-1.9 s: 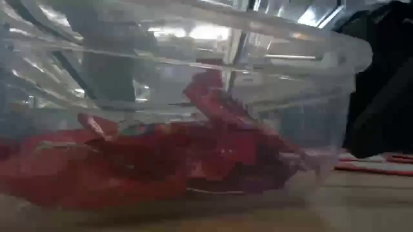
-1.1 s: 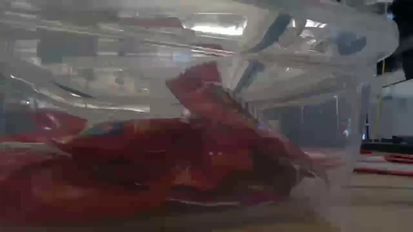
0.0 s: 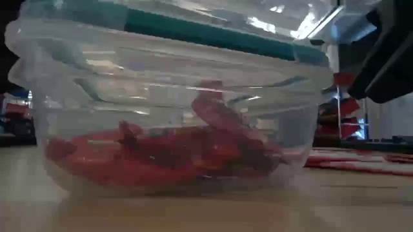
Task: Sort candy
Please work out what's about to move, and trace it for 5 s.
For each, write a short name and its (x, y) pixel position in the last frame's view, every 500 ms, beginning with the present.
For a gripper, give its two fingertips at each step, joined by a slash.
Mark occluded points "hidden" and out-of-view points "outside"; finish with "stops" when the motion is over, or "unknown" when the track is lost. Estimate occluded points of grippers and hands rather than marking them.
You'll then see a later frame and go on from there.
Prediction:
clear container of red candy: (173, 103) (176, 103) (176, 102) (174, 100) (168, 101) (144, 103) (118, 104) (106, 106) (169, 113) (184, 116) (143, 117)
robot's left gripper: (68, 93)/(71, 76) outside (143, 58)/(145, 34) (152, 22)/outside (174, 43)/(178, 16) (135, 77)/(133, 42) (95, 25)/outside (57, 52)/(37, 5) (160, 99)/(163, 80) (170, 135)/(176, 124) (174, 133)/(178, 125)
robot's right gripper: (366, 86)/(352, 87) (392, 8)/(370, 24) (251, 36)/(252, 50) outside outside (298, 90)/(295, 101) (302, 65)/(301, 77) (301, 58)/(299, 71) (255, 28)/(256, 44) (259, 110)/(260, 112) (235, 99)/(235, 99)

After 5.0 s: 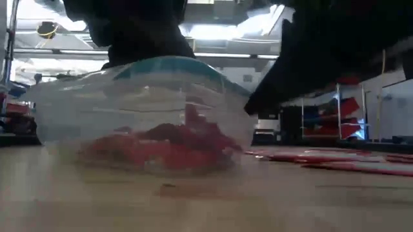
clear container of red candy: (143, 117) (136, 117) (100, 119) (141, 122) (157, 122) (156, 119) (160, 116) (143, 115) (125, 115) (156, 117) (184, 117)
robot's left gripper: (174, 133)/(178, 125) (176, 134)/(176, 133) (180, 133)/(180, 133) (263, 29)/(263, 29) (144, 96)/(144, 96) (156, 89)/(156, 89) (166, 106)/(166, 106) (169, 135)/(169, 135) (208, 121)/(208, 121) (221, 122)/(221, 122) (225, 117)/(225, 117)
robot's right gripper: (235, 99)/(235, 99) (232, 96)/(232, 96) (222, 92)/(222, 92) (263, 1)/(263, 1) (221, 98)/(221, 98) (263, 81)/(263, 81) (233, 65)/(233, 65) (209, 111)/(209, 111) (256, 77)/(256, 77) outside (256, 90)/(256, 90)

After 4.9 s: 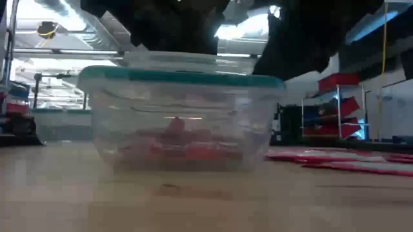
clear container of red candy: (182, 118) (188, 113) (189, 114) (193, 118) (167, 118) (132, 115) (148, 115) (139, 109) (138, 108) (142, 110) (142, 109)
robot's left gripper: (223, 121)/(223, 121) (239, 80)/(239, 80) (183, 102)/(183, 102) (171, 131)/(171, 131) (182, 132)/(182, 132) (203, 103)/(203, 103) (203, 110)/(203, 110) (201, 110)/(201, 110) (200, 111)/(200, 111) (199, 138)/(199, 138) (202, 136)/(202, 136)
robot's right gripper: (246, 89)/(246, 89) (285, 43)/(285, 43) (219, 9)/(219, 9) (221, 94)/(221, 94) (237, 103)/(237, 103) (267, 52)/(267, 52) (255, 109)/(255, 109) (280, 87)/(280, 87) (291, 68)/(291, 68) (240, 125)/(240, 125) (290, 96)/(290, 96)

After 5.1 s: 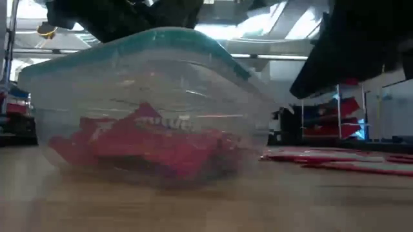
clear container of red candy: (142, 108) (144, 110) (145, 111) (138, 109) (132, 107) (165, 110) (197, 112) (210, 116) (207, 120) (209, 120) (219, 100)
robot's left gripper: (202, 136)/(202, 136) (202, 137)/(202, 137) (203, 129)/(203, 129) (198, 14)/(198, 14) (92, 112)/(92, 112) (110, 140)/(110, 140) (143, 128)/(143, 128) (115, 134)/(115, 134) (132, 126)/(122, 126) (135, 126)/(119, 126) (158, 118)/(145, 116)
robot's right gripper: (290, 85)/(290, 85) (251, 106)/(251, 106) (255, 119)/(255, 119) (274, 75)/(274, 75) (261, 97)/(261, 97) (253, 107)/(253, 107) (281, 104)/(281, 104) (303, 111)/(304, 111) (294, 108)/(289, 108) (301, 120)/(294, 118) (284, 105)/(279, 106)

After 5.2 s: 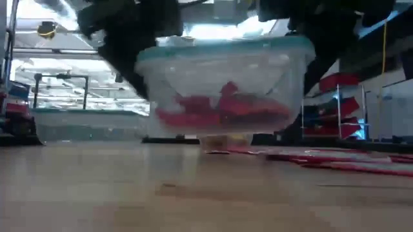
clear container of red candy: (225, 87) (270, 81) (280, 99) (287, 114) (279, 116) (275, 117) (279, 119) (288, 129) (285, 132) stops
clear container of yellow candy: (226, 133) (226, 133) (226, 133) (224, 133) (217, 132) stops
robot's left gripper: (169, 104)/(159, 99) (215, 92)/(217, 88) (253, 103)/(258, 103) (273, 76)/(282, 74) (259, 74)/(267, 77) (234, 60)/(241, 63) (250, 98)/(258, 101) (252, 97)/(261, 102) (232, 38)/(239, 37) outside outside
robot's right gripper: (291, 88)/(285, 90) (318, 75)/(314, 74) (347, 104)/(343, 98) (332, 115)/(335, 108) (333, 116)/(336, 109) (315, 88)/(319, 87) (302, 66)/(304, 70) (323, 79)/(328, 81) (356, 131)/(369, 129) (364, 142)/(369, 141) (359, 153)/(359, 153)

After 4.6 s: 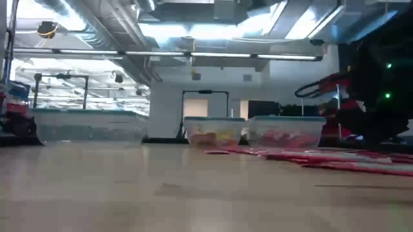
empty clear container with teal lid: (90, 127) (90, 127) (90, 127) (90, 127) (89, 126) (84, 121) (80, 117) (82, 115) (106, 117) (143, 122) (155, 124)
robot's left gripper: outside outside outside (143, 28)/(152, 33) (114, 76)/(119, 85) (129, 116)/(136, 120) (142, 65)/(138, 40) (104, 87)/(103, 83) (156, 109)/(165, 98) (184, 103)/(193, 95) (168, 100)/(176, 99)
robot's right gripper: (369, 146)/(370, 146) (356, 151)/(356, 151) (343, 141)/(343, 141) (295, 137)/(295, 137) (288, 130)/(288, 130) (259, 5)/(259, 6) (243, 9)/(243, 9) (207, 80)/(207, 80) (236, 73)/(236, 74) (223, 78)/(228, 93) (226, 116)/(231, 123)

